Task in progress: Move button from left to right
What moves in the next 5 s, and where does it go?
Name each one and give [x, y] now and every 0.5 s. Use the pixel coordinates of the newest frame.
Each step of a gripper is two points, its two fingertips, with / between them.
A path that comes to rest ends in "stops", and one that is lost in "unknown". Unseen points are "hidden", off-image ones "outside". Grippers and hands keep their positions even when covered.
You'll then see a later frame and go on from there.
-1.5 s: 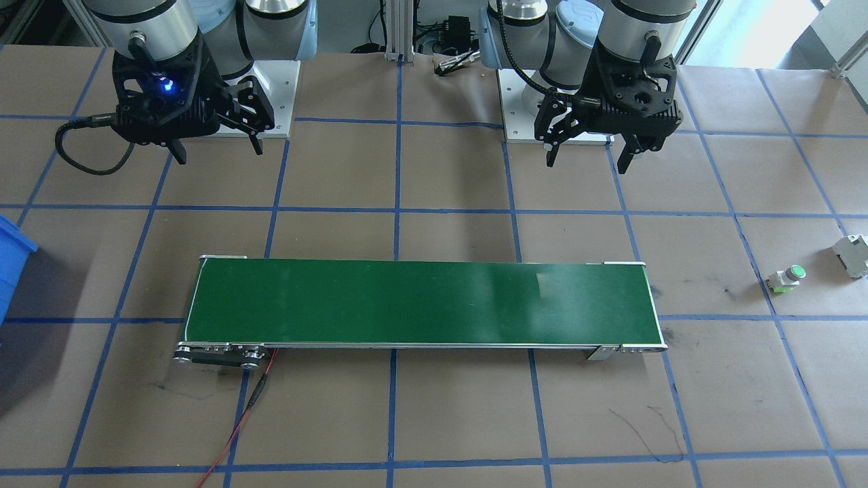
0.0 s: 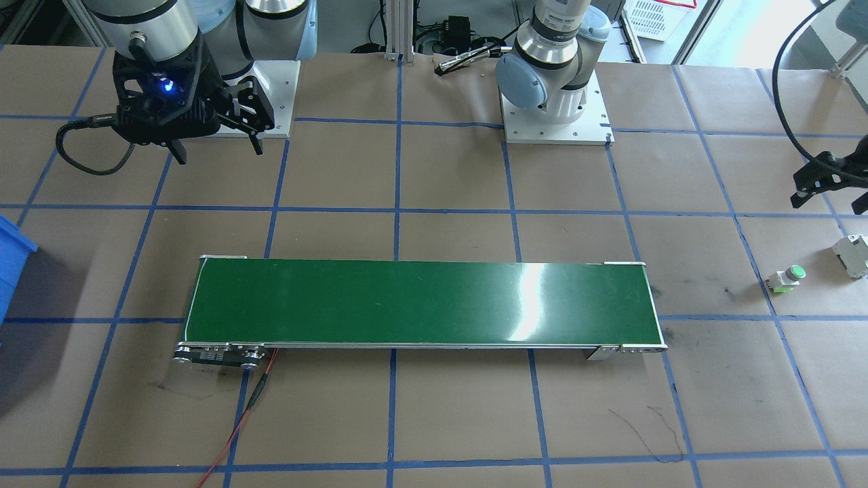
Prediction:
green push button with white body: [785, 281] [785, 281] [785, 281] [785, 281] [786, 278] [789, 269] [793, 261] [748, 274] [691, 292] [649, 304] [637, 302]
right gripper: [795, 207]/[857, 213] [793, 234]/[850, 240] [791, 261]/[843, 267] [779, 274]/[826, 279] [768, 278]/[813, 282] [770, 270]/[814, 274] [773, 262]/[815, 266] [730, 275]/[770, 280] [676, 293]/[714, 299] [635, 304]/[673, 311] [624, 299]/[665, 310]

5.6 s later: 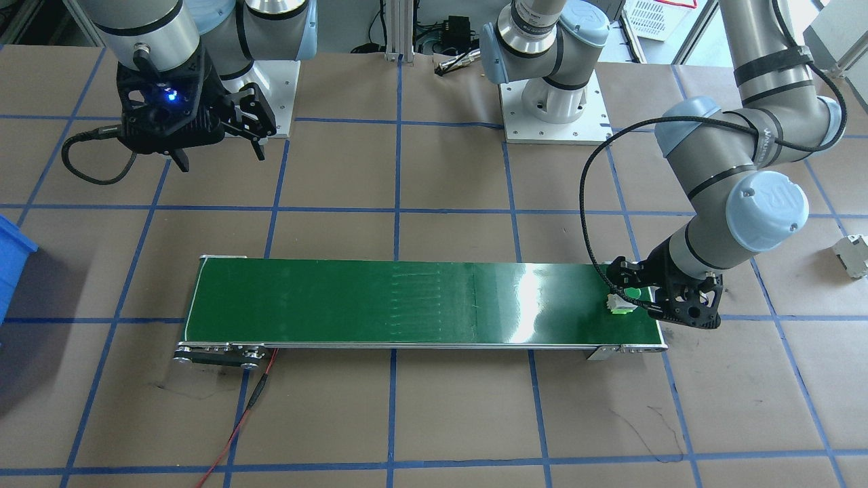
green push button with white body: [623, 300] [594, 299] [564, 298] [534, 298] [504, 298] [472, 298] [440, 297] [408, 297] [373, 296] [321, 299] [254, 304]
left gripper: [186, 171]/[262, 159] [188, 177]/[263, 163] [191, 198]/[265, 184] [211, 235]/[285, 222] [248, 274]/[318, 259] [280, 293]/[348, 278] [308, 296]/[374, 282] [335, 299]/[398, 285] [334, 304]/[389, 291] [296, 308]/[346, 296] [230, 312]/[276, 299]
right gripper: [610, 294]/[655, 309] [599, 241]/[657, 250] [586, 205]/[652, 211] [580, 196]/[648, 202] [582, 197]/[651, 202] [582, 198]/[652, 202] [581, 197]/[650, 202] [579, 197]/[648, 202] [582, 198]/[651, 203] stops

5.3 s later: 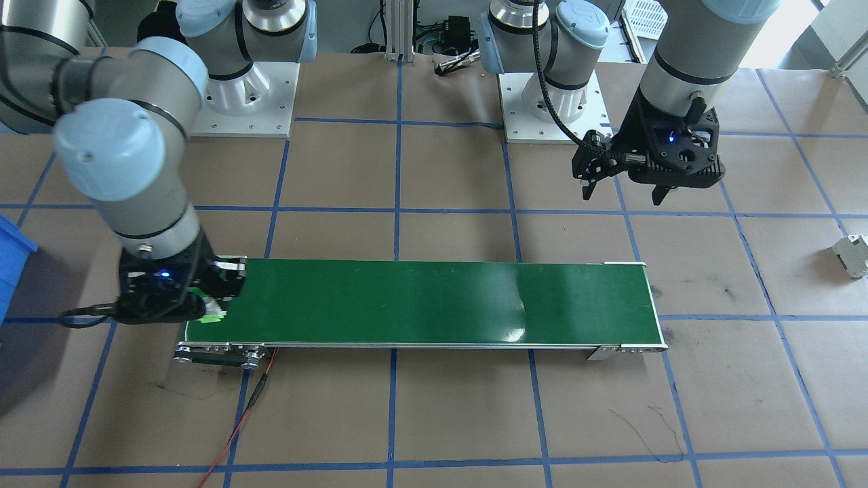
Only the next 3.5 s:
green push button with white body: [210, 308] [3, 278] hidden hidden hidden hidden hidden hidden
left gripper: [186, 314]/[229, 301] outside outside outside outside outside outside [180, 144]/[260, 144]
right gripper: [586, 199]/[656, 205] [584, 202]/[654, 207] [576, 195]/[645, 200] [568, 188]/[636, 193] [563, 183]/[631, 189] stops

